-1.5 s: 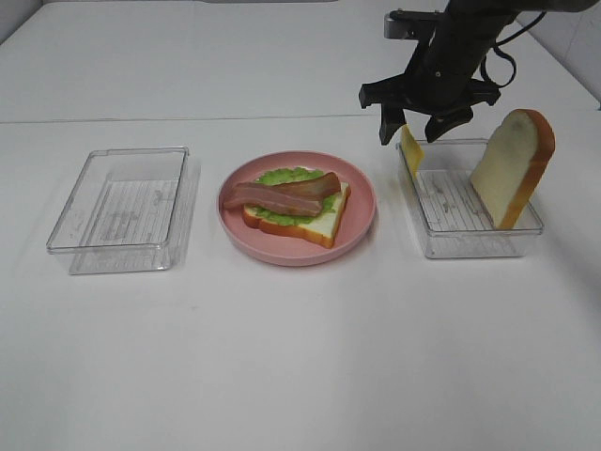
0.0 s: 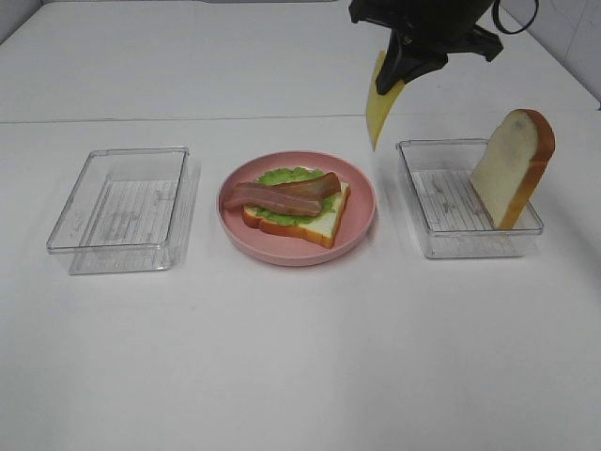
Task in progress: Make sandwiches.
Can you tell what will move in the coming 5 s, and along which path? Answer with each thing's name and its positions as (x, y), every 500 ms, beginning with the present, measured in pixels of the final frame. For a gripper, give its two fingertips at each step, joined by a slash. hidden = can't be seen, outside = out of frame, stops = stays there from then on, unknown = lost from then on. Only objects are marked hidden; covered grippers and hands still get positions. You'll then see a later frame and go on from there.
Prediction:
yellow cheese slice: (381, 100) (330, 134) (279, 168) (267, 186) (281, 193) (288, 197) stops
white bread slice: (513, 168) (513, 168) (513, 168) (513, 168) (513, 168) (513, 168) (513, 168) (513, 168) (513, 168) (512, 164) (503, 96)
black robot gripper: (380, 93)/(396, 86) (331, 129)/(346, 123) (281, 164)/(296, 161) (270, 168)/(298, 167) (284, 152)/(335, 153) (345, 105)/(413, 106) (473, 62)/(545, 62) (518, 93)/(585, 95) (495, 133)/(558, 140) (513, 148)/(539, 139) (510, 77)/(539, 70)

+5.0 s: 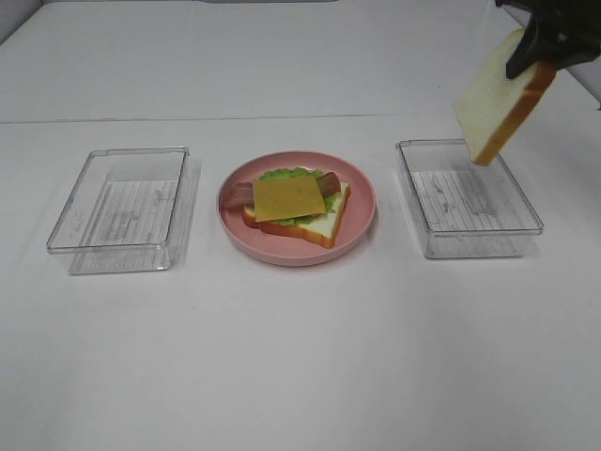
white bread slice: (503, 96) (426, 122) (348, 148) (276, 173) (286, 183) (292, 190) stops
black robot gripper: (510, 77)/(539, 70) (434, 102)/(463, 102) (358, 128)/(386, 133) (287, 151)/(315, 162) (283, 153)/(335, 180) (343, 134)/(412, 148) (435, 96)/(511, 91) (531, 39)/(599, 36) outside outside outside

